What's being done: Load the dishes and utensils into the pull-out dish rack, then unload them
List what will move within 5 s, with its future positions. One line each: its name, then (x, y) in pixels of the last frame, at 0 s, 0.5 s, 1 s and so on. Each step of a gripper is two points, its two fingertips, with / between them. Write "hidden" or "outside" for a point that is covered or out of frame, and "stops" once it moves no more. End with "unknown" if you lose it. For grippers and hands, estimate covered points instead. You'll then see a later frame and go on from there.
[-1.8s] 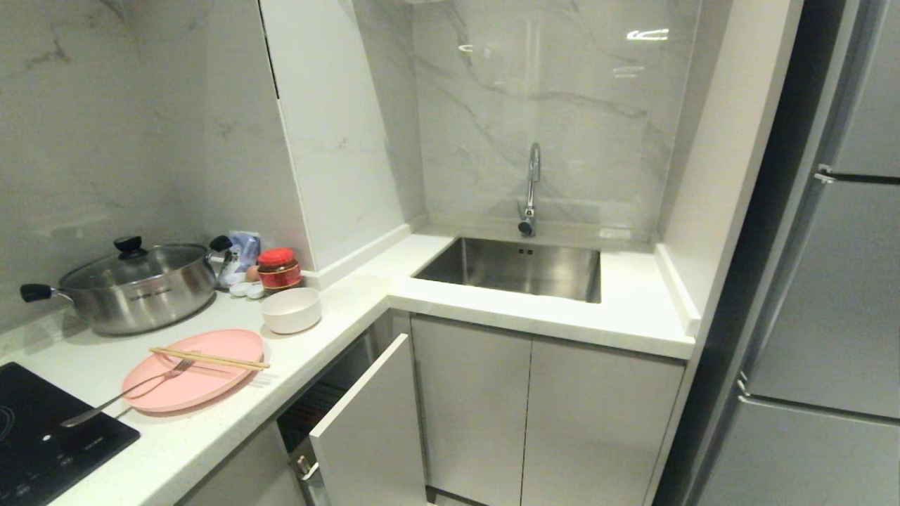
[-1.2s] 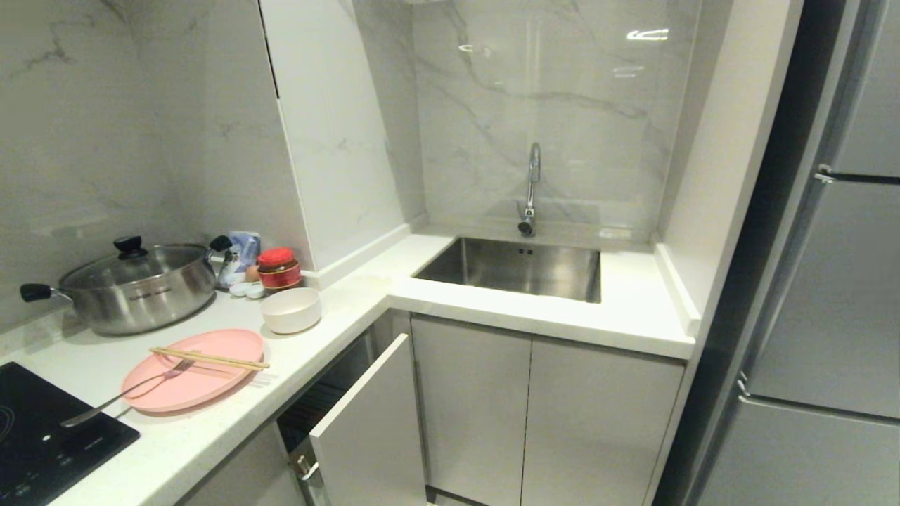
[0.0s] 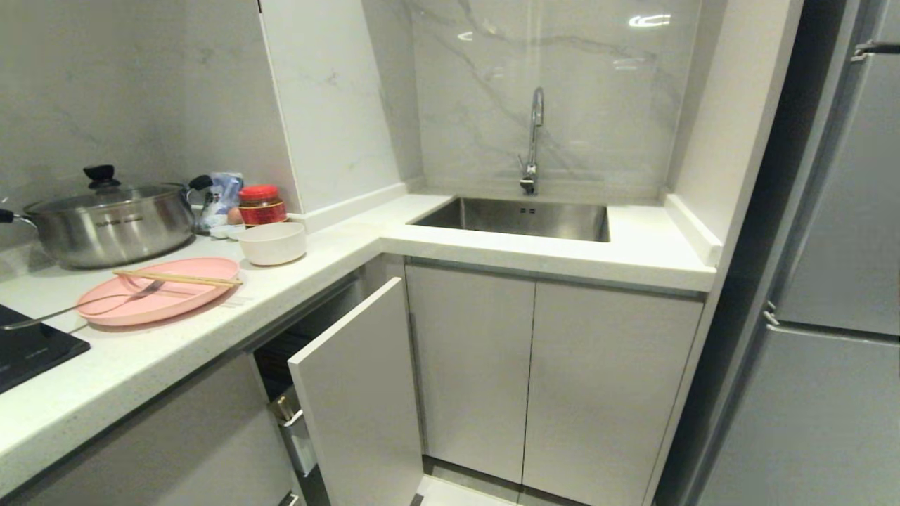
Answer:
robot's left gripper: outside outside outside outside outside (159, 127)/(160, 126) (288, 222)/(289, 222) (310, 255)/(311, 255) (327, 276)/(328, 275) (334, 293)/(335, 292) (337, 306)/(338, 306)

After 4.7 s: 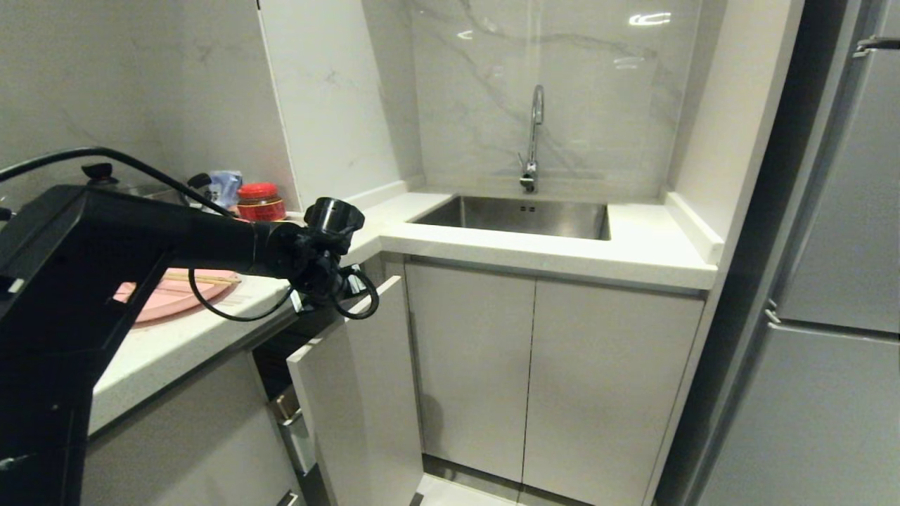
pull-out dish rack with grey front panel: (342, 405) (342, 405) (343, 405) (363, 409) (382, 415) (397, 419) (406, 423) stops
robot's left gripper: (336, 300)/(337, 299) (338, 311)/(339, 310) (344, 316)/(345, 316) (365, 331)/(366, 331) (399, 354)/(400, 353) (434, 380)/(435, 379) (464, 401)/(465, 401) (484, 413)/(485, 412) (493, 413)/(494, 413) (458, 387)/(459, 387) (408, 311)/(409, 310)

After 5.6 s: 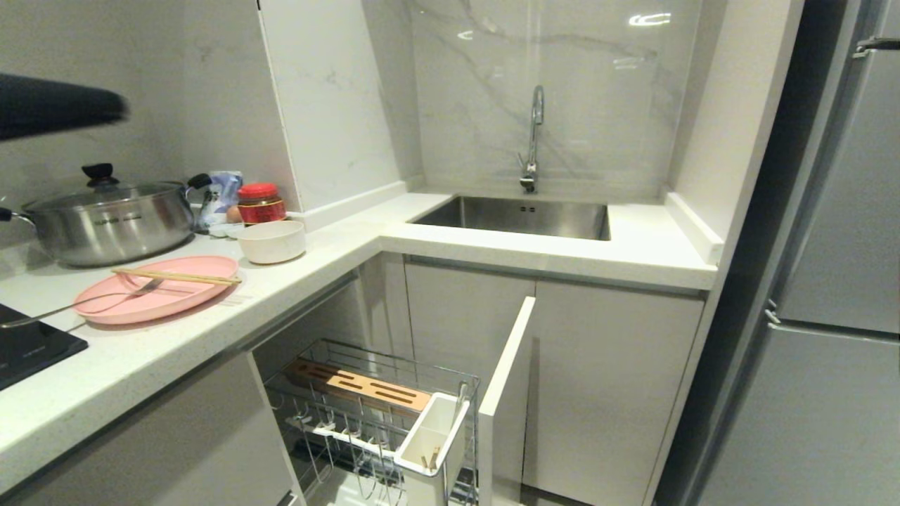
pull-out dish rack with grey front panel: (411, 424) (411, 424) (411, 424) (411, 424) (411, 424) (406, 420) (399, 410) (393, 400) (386, 391) (382, 386) (380, 384)
pair of wooden chopsticks: (177, 277) (177, 277) (177, 277) (177, 277) (177, 277) (158, 269) (119, 259) (75, 254) (32, 254) (8, 254) hidden
robot's left gripper: (130, 116)/(130, 115) outside outside outside outside outside outside outside outside outside outside

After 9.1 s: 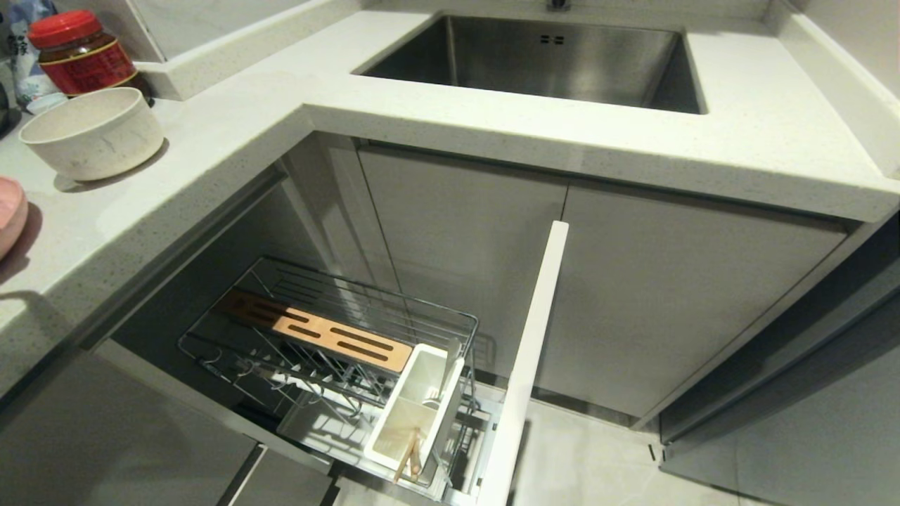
pair of wooden chopsticks: hidden hidden hidden hidden (139, 232) (164, 384) (247, 446) (299, 461) (322, 462) (342, 462) (355, 462)
robot's left gripper: outside outside outside outside (171, 230)/(179, 226) (157, 423)/(164, 428) (246, 472)/(252, 479) (291, 487)/(296, 494) (321, 482)/(326, 488) (341, 474)/(346, 480) (358, 475)/(363, 480)

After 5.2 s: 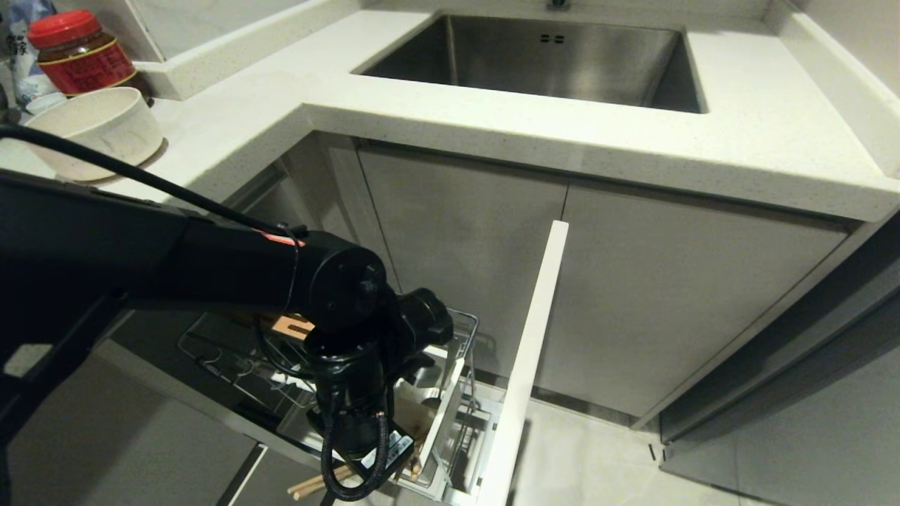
pair of wooden chopsticks: (359, 462) (365, 460) (372, 449) (380, 438) (384, 432) stops
robot's left gripper: (362, 475)/(366, 481) (367, 472)/(372, 477) (368, 469)/(373, 474) (351, 451)/(387, 485) (334, 426)/(386, 472) (272, 358)/(322, 394) (111, 168)/(112, 168) outside outside outside outside

